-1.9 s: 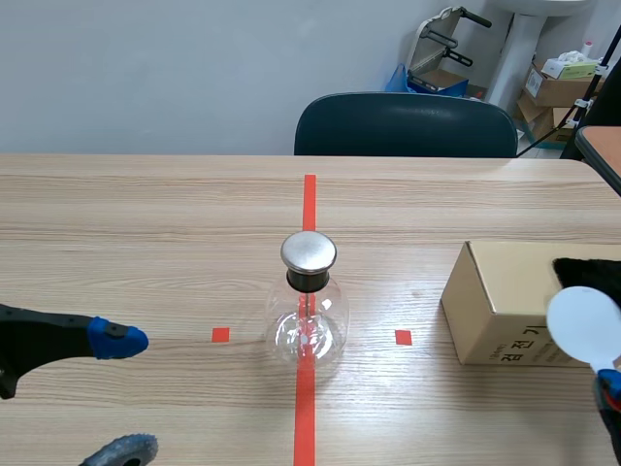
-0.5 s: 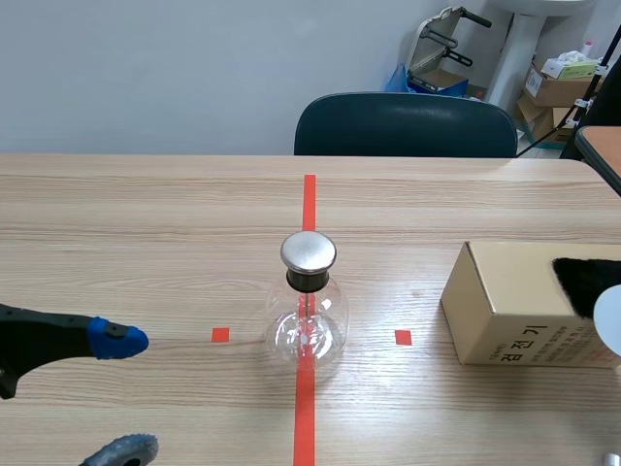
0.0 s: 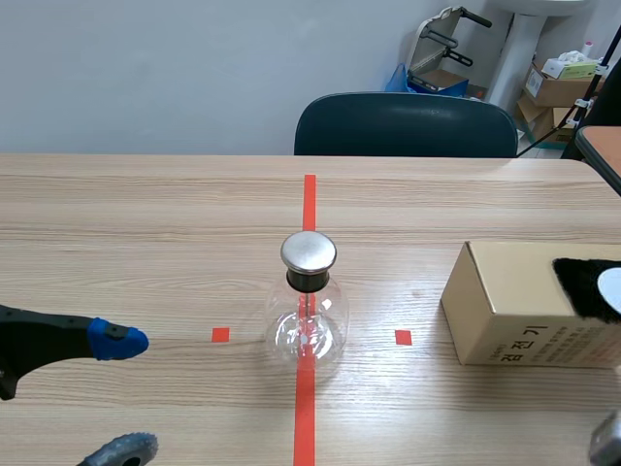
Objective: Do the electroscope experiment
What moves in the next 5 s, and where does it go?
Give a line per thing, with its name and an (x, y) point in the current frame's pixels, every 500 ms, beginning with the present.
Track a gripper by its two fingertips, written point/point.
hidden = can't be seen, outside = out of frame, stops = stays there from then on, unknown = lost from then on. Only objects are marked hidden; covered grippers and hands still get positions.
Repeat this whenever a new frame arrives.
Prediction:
white paddle with red grip: (619, 304) (619, 209) (569, 183) (497, 202) (466, 187) (467, 212) stops
robot's left gripper: (140, 348)/(148, 427) (206, 365)/(206, 365) (228, 318)/(228, 318) (238, 317)/(238, 317) stops
robot's right gripper: outside outside (577, 219)/(578, 218) (502, 238)/(503, 237) (465, 225)/(466, 223) (465, 246)/(466, 245) stops

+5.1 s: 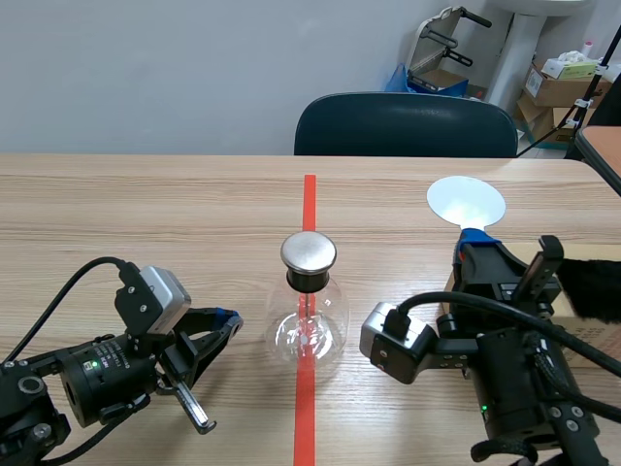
white paddle with red grip: (468, 212) (468, 212) (468, 212) (399, 220) (326, 245) (309, 252) (382, 236) (473, 217) (445, 216) (337, 238) (309, 252)
robot's right gripper: (467, 245)/(467, 244) (467, 245)/(467, 244) (467, 245)/(467, 244) (416, 252)/(416, 251) (340, 284)/(340, 283) (332, 289)/(332, 288) (376, 265)/(376, 264) (481, 245)/(482, 244) (447, 247)/(448, 246) (347, 280)/(347, 278) (332, 289)/(332, 288)

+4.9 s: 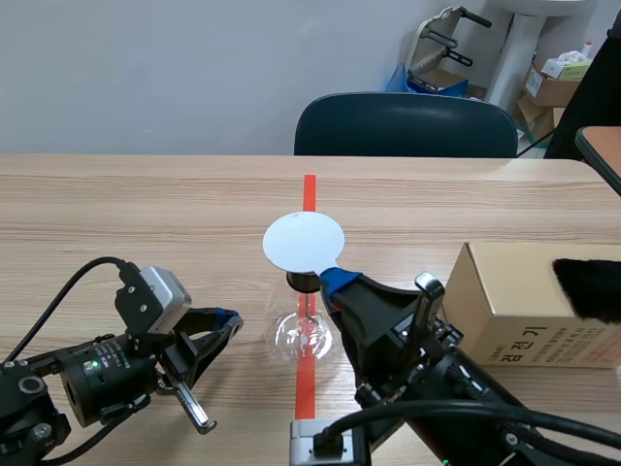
white paddle with red grip: (309, 252) (328, 245) (419, 216) (478, 212) (478, 212) (478, 212) (478, 212) (478, 212) (378, 223) (315, 249) (315, 249)
robot's right gripper: (332, 289)/(332, 288) (336, 286)/(336, 285) (434, 249)/(435, 248) (476, 245)/(477, 244) (476, 245)/(477, 244) (476, 245)/(477, 244) (476, 245)/(477, 244) (476, 245)/(477, 244) (389, 260)/(389, 259) (337, 285)/(337, 284) (337, 285)/(337, 284)

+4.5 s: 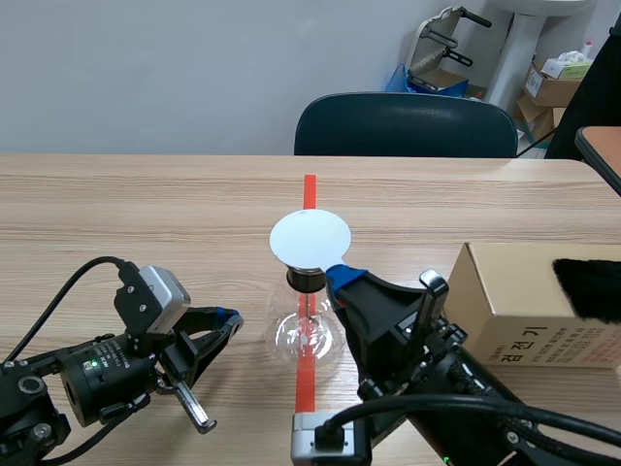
white paddle with red grip: (315, 249) (315, 249) (315, 249) (315, 249) (315, 249) (315, 249) (315, 249) (336, 243) (388, 228) (440, 214) (429, 215)
robot's right gripper: (337, 285)/(337, 284) (337, 285)/(337, 284) (337, 285)/(337, 284) (337, 285)/(337, 284) (337, 285)/(337, 284) (337, 285)/(337, 284) (337, 285)/(337, 284) (337, 285)/(337, 284) (350, 278)/(350, 277) (444, 247)/(444, 246) (478, 245)/(478, 244)

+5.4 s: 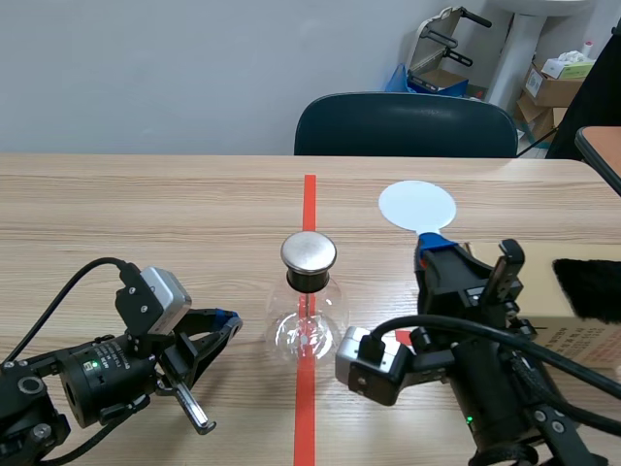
white paddle with red grip: (420, 216) (357, 237) (316, 249) (362, 230) (457, 215) (435, 215) (352, 238) (313, 249) (334, 240) (405, 225) (472, 213)
robot's right gripper: (423, 251)/(424, 250) (342, 283)/(342, 282) (330, 291)/(330, 290) (364, 271)/(364, 270) (466, 246)/(467, 245) (446, 247)/(447, 246) (354, 276)/(354, 275) (336, 287)/(336, 286) (340, 284)/(340, 283) (419, 252)/(420, 251) (475, 246)/(476, 245)

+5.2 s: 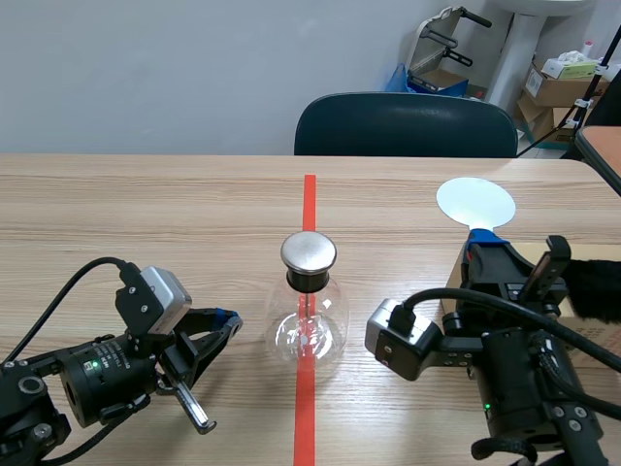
white paddle with red grip: (476, 213) (476, 213) (475, 213) (475, 213) (475, 213) (484, 216) (509, 250) (534, 284) (535, 304) stops
robot's left gripper: (238, 320)/(238, 320) (240, 320)/(240, 320) (240, 320)/(240, 320) (240, 319)/(240, 319) (240, 317)/(240, 317) (241, 316)/(241, 316) (205, 303)/(221, 334) (167, 324)/(168, 393) (119, 352)/(90, 451) (109, 356)/(71, 462) (109, 356)/(72, 462)
robot's right gripper: (475, 246)/(476, 245) (475, 246)/(476, 245) (474, 246)/(474, 245) (474, 246)/(474, 245) (473, 246)/(474, 245) (478, 247)/(478, 246) (576, 274)/(577, 273) (544, 319)/(545, 318) (542, 339)/(543, 338) (539, 344)/(546, 334) (520, 370)/(569, 302)

